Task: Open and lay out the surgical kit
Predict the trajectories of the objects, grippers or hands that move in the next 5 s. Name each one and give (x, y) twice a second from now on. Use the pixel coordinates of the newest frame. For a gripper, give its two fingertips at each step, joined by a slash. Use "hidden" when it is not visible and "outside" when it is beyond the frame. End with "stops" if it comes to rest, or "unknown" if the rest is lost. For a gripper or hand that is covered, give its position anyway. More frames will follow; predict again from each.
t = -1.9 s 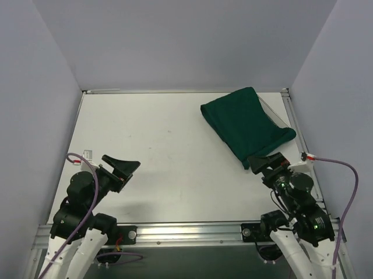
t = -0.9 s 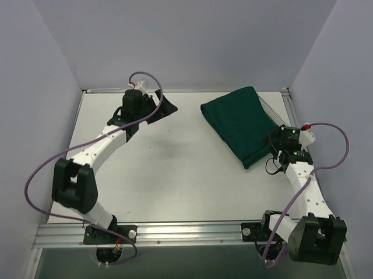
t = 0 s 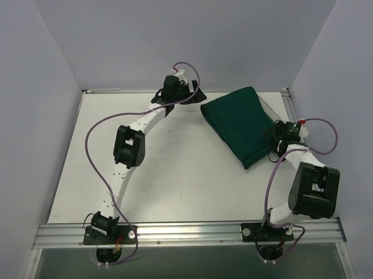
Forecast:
green surgical drape: (245, 126) (245, 126) (244, 124) (226, 124) (204, 131) (190, 130) stops
wire mesh instrument tray: (249, 125) (249, 125) (248, 123) (228, 121) (203, 127) (188, 124) stops
left gripper: (195, 81)/(206, 98) (200, 89)/(209, 105) (204, 103)/(206, 109) (186, 118)/(187, 122) (164, 142)/(164, 146) (149, 138)/(153, 148) (144, 123)/(158, 144) (170, 127)/(178, 150) (179, 128)/(185, 151) (194, 132)/(196, 152) (209, 133)/(207, 148)
right gripper: (263, 135)/(277, 124) (262, 137)/(275, 126) (265, 140)/(271, 133) (255, 132)/(258, 126) (232, 129)/(235, 122) (220, 125)/(223, 113) (225, 130)/(230, 108) (226, 153)/(233, 130) (222, 151)/(229, 136) (216, 139)/(221, 133) (214, 133)/(219, 128)

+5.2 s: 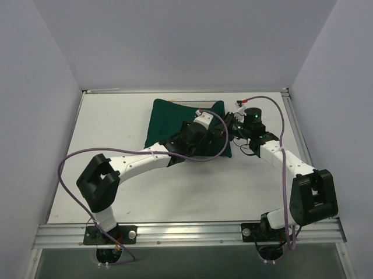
green surgical drape: (189, 130) (186, 127) (171, 126) (154, 130) (154, 130) (154, 130) (173, 124) (196, 133) stops
left gripper: (214, 133)/(211, 145) (186, 122)/(187, 125) (122, 119)/(129, 129) (88, 121)/(104, 140) (90, 120)/(109, 138) (91, 120)/(112, 137) (94, 118)/(118, 134) (101, 120)/(124, 136) (115, 123)/(130, 143) (117, 123)/(131, 146) (115, 119)/(128, 144)
right gripper: (214, 133)/(220, 127) (220, 124)/(234, 101) (195, 129)/(203, 109) (149, 160)/(142, 141) (142, 158)/(137, 146) (140, 150)/(138, 145) (252, 112)/(253, 108) (258, 112)/(266, 128) (246, 97)/(256, 106) (230, 100)/(241, 113) (225, 105)/(235, 115)

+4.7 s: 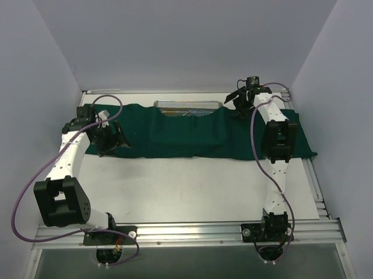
green surgical drape: (196, 133) (196, 133) (196, 133) (196, 133) (196, 134) (196, 134) (196, 134) (196, 134) (196, 134) (198, 137) (201, 143)
left gripper: (117, 123)/(130, 146) (114, 118)/(128, 142) (111, 113)/(125, 138) (112, 112)/(127, 136) (112, 111)/(128, 135) (112, 111)/(128, 135) (112, 110)/(127, 134) (112, 109)/(127, 134) (112, 110)/(127, 135) (112, 112)/(128, 136) (115, 111)/(130, 133)
right gripper: (224, 102)/(238, 116) (225, 106)/(234, 114) (226, 109)/(230, 113) (234, 133)/(238, 135) (246, 168)/(252, 171) (236, 119)/(253, 127) (230, 109)/(244, 116) (229, 112)/(235, 115) (238, 122)/(242, 124) (246, 152)/(250, 154) (245, 170)/(256, 174)

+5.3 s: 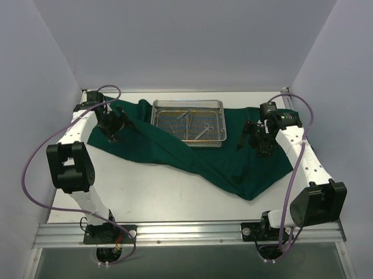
green surgical drape: (201, 144) (201, 144) (201, 144) (197, 147) (190, 152) (188, 155) (188, 155) (188, 155) (187, 157) stops
left gripper: (119, 106)/(134, 127) (130, 112)/(138, 120) (122, 132)/(122, 134) (108, 158)/(103, 163) (112, 181)/(99, 193) (107, 138)/(99, 145) (114, 131)/(113, 132) (114, 132)/(113, 134) (113, 129)/(111, 131) (112, 131)/(110, 132) (110, 132)/(108, 134)
right gripper: (238, 148)/(260, 156) (241, 145)/(262, 154) (240, 137)/(260, 146) (235, 130)/(254, 139) (234, 136)/(254, 143) (243, 117)/(258, 124) (255, 112)/(259, 116) (253, 115)/(257, 118) (253, 109)/(257, 112) (256, 116)/(260, 119) (256, 128)/(259, 130)

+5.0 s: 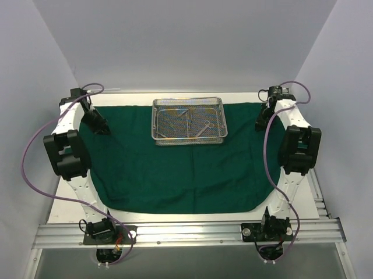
green surgical drape: (187, 158) (187, 158) (188, 158) (188, 159) (188, 159) (188, 159) (188, 159) (189, 159) (190, 159) (192, 159) (195, 160)
left gripper: (110, 133)/(108, 134) (118, 146)/(117, 148) (117, 149)/(115, 150) (115, 150)/(113, 151) (115, 150)/(113, 151) (115, 151)/(113, 152) (115, 151)/(114, 152) (117, 152)/(115, 153) (118, 152)/(116, 153) stops
right gripper: (256, 128)/(259, 130) (243, 141)/(248, 142) (262, 153)/(267, 156) (267, 141)/(276, 146) (251, 140)/(257, 142) (247, 138)/(253, 140) (251, 143)/(255, 145) (277, 146)/(280, 148) (302, 147)/(304, 150) (319, 148)/(322, 149) (330, 149)/(335, 145)

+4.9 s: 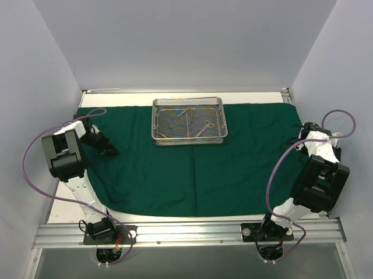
left gripper: (120, 153)/(118, 155) (119, 153)/(117, 155) (108, 150)/(101, 156) (96, 155)/(91, 163) (87, 161)/(84, 170) (88, 168)/(88, 178) (87, 157)/(85, 170) (87, 146)/(82, 162) (97, 150)/(94, 164) (88, 168)/(88, 179) (78, 167)/(77, 180)
right gripper: (335, 153)/(339, 149) (317, 139)/(324, 134) (270, 113)/(284, 108) (239, 126)/(252, 125) (214, 137)/(227, 138) (218, 137)/(230, 137) (220, 138)/(233, 139) (223, 140)/(236, 141) (226, 138)/(239, 140) (227, 138)/(241, 139) (224, 137)/(238, 138)

